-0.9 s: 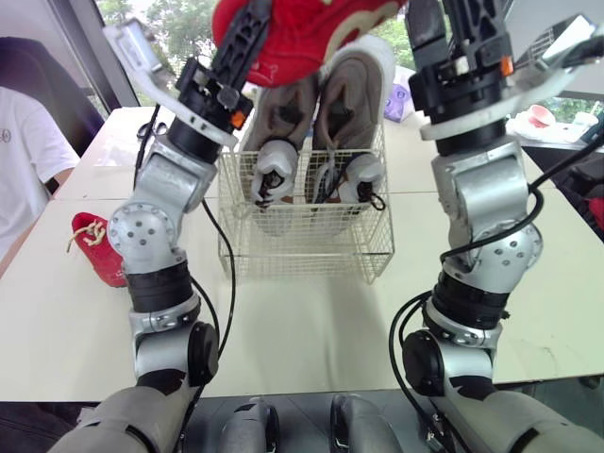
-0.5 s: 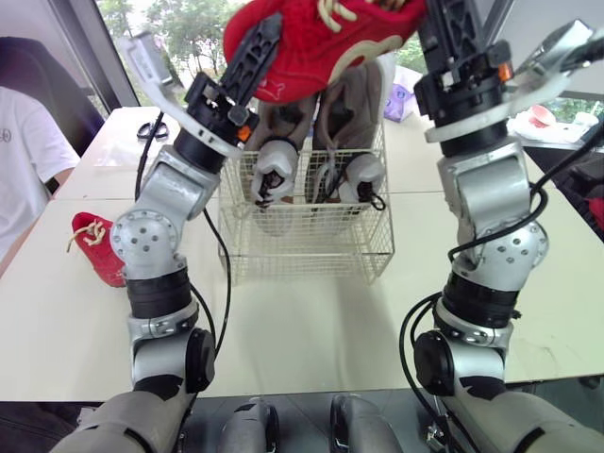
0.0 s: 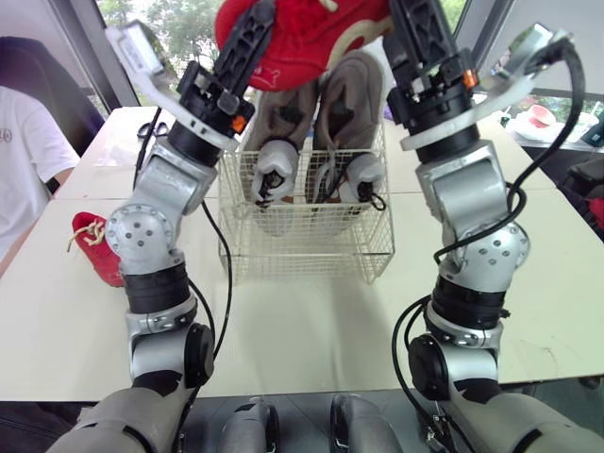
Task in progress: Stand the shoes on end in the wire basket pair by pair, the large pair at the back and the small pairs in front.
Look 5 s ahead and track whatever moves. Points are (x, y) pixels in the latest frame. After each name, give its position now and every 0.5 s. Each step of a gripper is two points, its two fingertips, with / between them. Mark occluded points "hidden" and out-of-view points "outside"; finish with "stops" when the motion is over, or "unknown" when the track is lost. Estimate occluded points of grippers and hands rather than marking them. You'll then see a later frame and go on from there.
small red shoe: (326, 24) (340, 45) (386, 44) (404, 123) (390, 194) (376, 219) (374, 224) stops
small red shoe: (111, 248) (111, 248) (111, 248) (111, 248) (111, 248) (111, 248) (111, 248) (107, 243) (101, 237) (186, 133) (267, 112)
small white shoe with black laces: (277, 186) (277, 186) (277, 186) (277, 186) (277, 186) (277, 186) (277, 186) (277, 186) (277, 186) (277, 186) (294, 192)
left gripper: (271, 0)/(250, 13) (292, 16)/(268, 29) (283, 92)/(259, 99) (268, 217)/(239, 208) (237, 242)/(204, 232) (188, 196)/(154, 197) outside outside (100, 219)/(83, 215) (178, 115)/(162, 113) (252, 101)/(236, 97)
right gripper: (404, 0)/(385, 0) (411, 0)/(393, 0) (468, 0)/(447, 0) (426, 99)/(418, 82) (376, 163)/(373, 125) (379, 162)/(369, 106) (411, 232)/(369, 164) (419, 252)/(375, 183) (419, 254)/(383, 187) (409, 224)/(384, 167) (402, 198)/(386, 152)

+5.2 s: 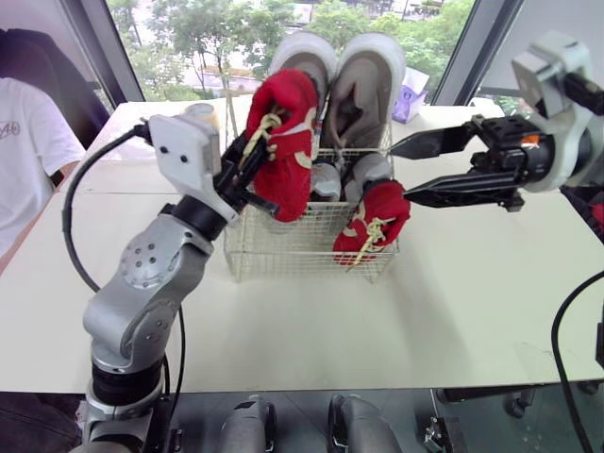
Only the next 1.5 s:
small red shoe: (282, 143) (276, 200) (271, 215) (268, 225)
left gripper: (267, 138)/(250, 132) (268, 198)/(251, 191) (259, 221)/(233, 210) (254, 235)/(222, 221)
right gripper: (402, 195)/(388, 152) (400, 195)/(387, 155) (400, 235)/(386, 194) (399, 259)/(386, 217)

